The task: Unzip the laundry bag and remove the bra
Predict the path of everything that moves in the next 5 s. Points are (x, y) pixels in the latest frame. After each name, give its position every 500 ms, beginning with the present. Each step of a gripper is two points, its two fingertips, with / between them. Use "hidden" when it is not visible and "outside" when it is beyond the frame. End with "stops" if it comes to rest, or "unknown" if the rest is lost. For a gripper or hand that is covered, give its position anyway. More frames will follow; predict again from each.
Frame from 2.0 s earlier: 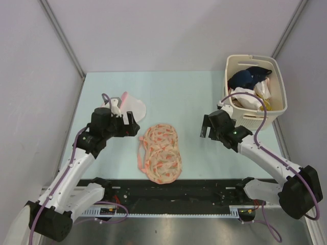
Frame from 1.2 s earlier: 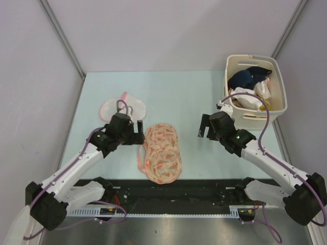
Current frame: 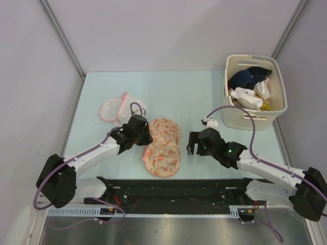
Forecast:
peach floral laundry bag: (162, 148) (159, 143) (158, 143) (160, 141) (189, 152) (195, 159) stops
robot's left gripper: (152, 139)/(152, 139) (146, 129)/(162, 127) (137, 132)/(150, 131) (140, 160)/(152, 159) (157, 142)/(168, 142) (154, 125)/(166, 127) (137, 130)/(149, 130) (137, 132)/(148, 131) (138, 132)/(150, 131) (138, 133)/(152, 132) (147, 138)/(158, 140)
robot's right gripper: (187, 147)/(204, 146) (177, 157)/(194, 154) (170, 157)/(183, 156) (172, 152)/(172, 152) (174, 157)/(175, 157) (177, 157)/(184, 155) (169, 166)/(175, 160) (168, 161)/(171, 158) (163, 158)/(169, 153) (171, 160)/(172, 159) (172, 151)/(172, 151)

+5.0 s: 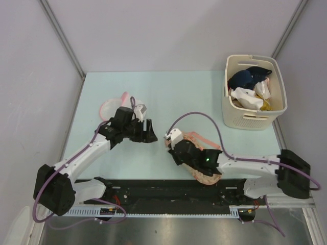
peach floral laundry bag: (197, 157) (197, 157) (197, 157) (198, 157) (198, 157) (196, 154) (186, 143) (183, 140) (183, 138) (181, 139) (179, 138)
robot's left gripper: (146, 138)/(157, 139) (163, 140)/(168, 144) (169, 146)/(173, 149) (170, 148)/(175, 151) (174, 148)/(174, 148) (167, 144)/(167, 144) (158, 134)/(158, 134) (158, 128)/(158, 128) (157, 128)/(157, 128) (156, 128)/(156, 128) (155, 123)/(155, 123)
robot's right gripper: (172, 152)/(172, 152) (175, 151)/(175, 151) (176, 150)/(176, 150) (177, 150)/(177, 150) (177, 150)/(177, 150) (179, 149)/(179, 149) (185, 148)/(185, 148) (173, 152)/(185, 143) (151, 152)/(167, 139) (159, 133)/(160, 133) (165, 126)/(166, 125)

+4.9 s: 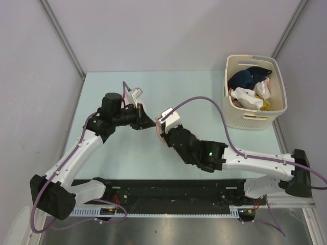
peach floral laundry bag: (180, 139) (176, 137) (175, 135) (176, 139) (173, 135) (171, 136) (171, 135) (165, 133) (154, 132) (153, 133) (162, 137)
robot's left gripper: (155, 124)/(155, 124) (156, 122)/(156, 122) (155, 122)/(155, 122) (153, 121)/(153, 121) (155, 120)/(155, 120) (154, 121)/(154, 121) (148, 119)/(148, 119) stops
robot's right gripper: (165, 126)/(165, 126) (149, 139)/(167, 126) (147, 133)/(162, 127) (162, 126)/(162, 126) (180, 127)/(180, 127) (192, 128)/(192, 128) (205, 126)/(205, 126) (190, 132)/(200, 127) (158, 140)/(170, 128) (148, 132)/(160, 120) (153, 125)/(153, 125)

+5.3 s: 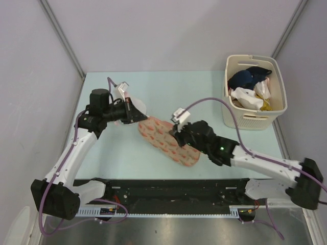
peach floral laundry bag: (169, 140) (181, 141) (187, 133) (186, 132) (184, 137) (178, 140) (171, 145) (171, 145) (173, 144) stops
pink bra with black straps: hidden hidden hidden hidden hidden (179, 144) (167, 146) stops
robot's left gripper: (147, 117)/(147, 117) (150, 119)/(150, 119) (152, 122)/(152, 122) (147, 124)/(154, 122) (154, 128)/(164, 127) (152, 129)/(163, 128) (152, 132)/(163, 130) (152, 137)/(163, 135) (160, 120)/(171, 117) (165, 118)/(175, 116) (165, 119)/(175, 116)
robot's right gripper: (170, 131)/(170, 131) (184, 131)/(184, 131) (196, 123)/(196, 123) (188, 119)/(188, 119) (180, 127)/(180, 127) (165, 130)/(177, 129) (176, 128)/(188, 127) (171, 134)/(184, 131) (170, 138)/(184, 133) (163, 153)/(178, 144) (171, 149)/(171, 149)

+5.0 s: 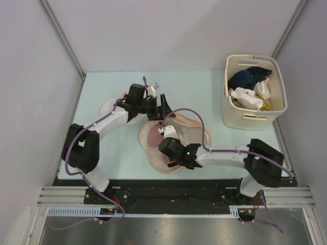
peach floral laundry bag: (174, 143) (174, 143) (174, 143) (176, 141) (179, 139) (183, 135) (183, 135) (186, 133) (194, 129) (195, 129) (192, 125)
pink bra with black straps: (167, 145) (182, 125) (230, 92) (256, 71) (261, 77) (261, 89) (262, 92) stops
robot's left gripper: (165, 119)/(175, 116) (164, 120)/(175, 117) (164, 121)/(175, 118) (163, 125)/(174, 122) (162, 126)/(173, 123) (159, 123)/(171, 122) (154, 134)/(167, 134) (167, 128)/(180, 128) (173, 103)/(185, 105) (166, 130)/(180, 129) (176, 123)/(176, 123)
robot's right gripper: (171, 150)/(171, 150) (190, 122)/(190, 122) (238, 76)/(238, 76) (272, 43)/(272, 43) (265, 63)/(265, 63) (254, 62)/(271, 72) (223, 83)/(242, 89) (218, 106)/(236, 111) (222, 110)/(241, 115) (219, 114)/(238, 120) (217, 116)/(235, 121)

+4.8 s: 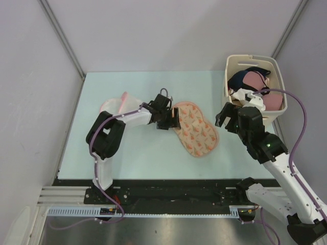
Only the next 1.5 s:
peach floral laundry bag: (195, 129) (187, 121) (173, 114) (170, 112)
robot's left gripper: (169, 129)/(180, 128) (166, 109)/(166, 109) (139, 102)/(154, 98) (132, 110)/(148, 109)
robot's right gripper: (218, 116)/(236, 121) (217, 119)/(236, 124) (212, 121)/(230, 126) (203, 125)/(221, 128)

